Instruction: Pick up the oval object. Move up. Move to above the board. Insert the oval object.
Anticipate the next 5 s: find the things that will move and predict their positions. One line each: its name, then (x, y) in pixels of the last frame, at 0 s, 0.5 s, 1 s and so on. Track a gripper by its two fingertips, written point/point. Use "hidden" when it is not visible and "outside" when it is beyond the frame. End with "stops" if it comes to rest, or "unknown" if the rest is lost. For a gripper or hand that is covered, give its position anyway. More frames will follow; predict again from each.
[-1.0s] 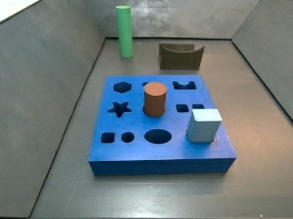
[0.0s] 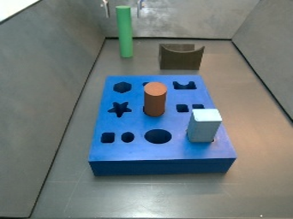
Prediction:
green oval peg: (125, 32) (125, 32) (125, 32) (123, 31) (123, 22) (122, 13) (122, 6) (121, 5) (126, 5) (138, 7) (145, 9)
gripper: (138, 17)/(111, 17) (131, 21)/(119, 21) (131, 21)/(119, 21) (130, 20)/(118, 20) (130, 12)/(118, 13) outside outside outside outside outside outside

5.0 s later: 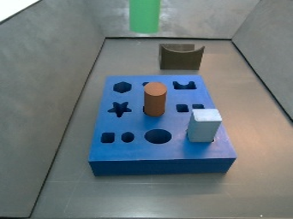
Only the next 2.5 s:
green oval peg: (145, 9) (165, 35) (169, 66) (171, 92) (163, 95) (172, 101)
gripper: outside outside (202, 44)/(172, 43) (189, 79)/(162, 76) (179, 80)/(152, 78) (186, 95)/(161, 93)

